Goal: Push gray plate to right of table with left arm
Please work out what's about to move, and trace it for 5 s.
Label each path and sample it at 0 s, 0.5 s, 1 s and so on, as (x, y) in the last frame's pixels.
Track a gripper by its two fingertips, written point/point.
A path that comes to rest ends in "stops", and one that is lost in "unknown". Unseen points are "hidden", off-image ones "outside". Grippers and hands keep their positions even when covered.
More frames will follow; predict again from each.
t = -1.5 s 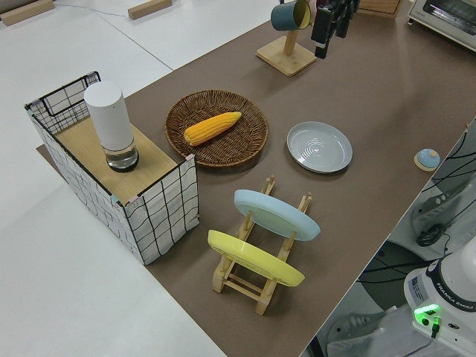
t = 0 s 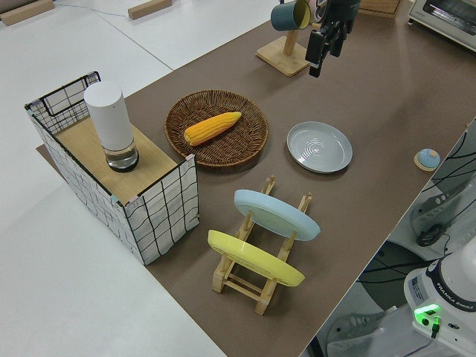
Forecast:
gray plate: (320, 147) (320, 147) (320, 147) (320, 147) (320, 147) (323, 149) (329, 151) (338, 146) (353, 133) (366, 121) (378, 108)
black robot gripper: (314, 75)/(335, 55) (309, 107)/(329, 87) (304, 139)/(324, 119) (302, 164)/(321, 144) (305, 177)/(321, 160) (310, 178)/(320, 166) (313, 175)/(319, 168) (324, 167)/(326, 163) (341, 153)/(343, 150) (357, 140)/(360, 137) (372, 128)/(374, 125)

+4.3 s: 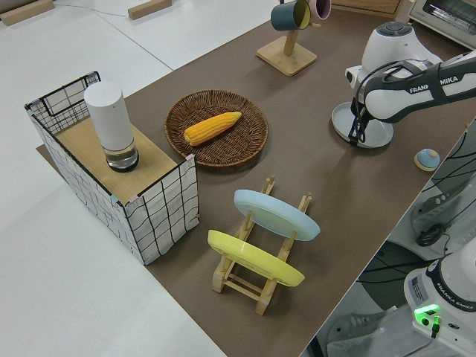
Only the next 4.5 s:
gray plate: (362, 125) (374, 112) (386, 100) (393, 89) (396, 85) stops
black robot gripper: (353, 144)/(355, 141) (367, 132)/(369, 129) (382, 119)/(384, 117) (391, 109)/(393, 106) (394, 105)/(397, 102) (395, 106)/(399, 101) (379, 99)/(383, 91) (354, 87)/(360, 76) (336, 73)/(349, 59) (318, 60)/(338, 41)

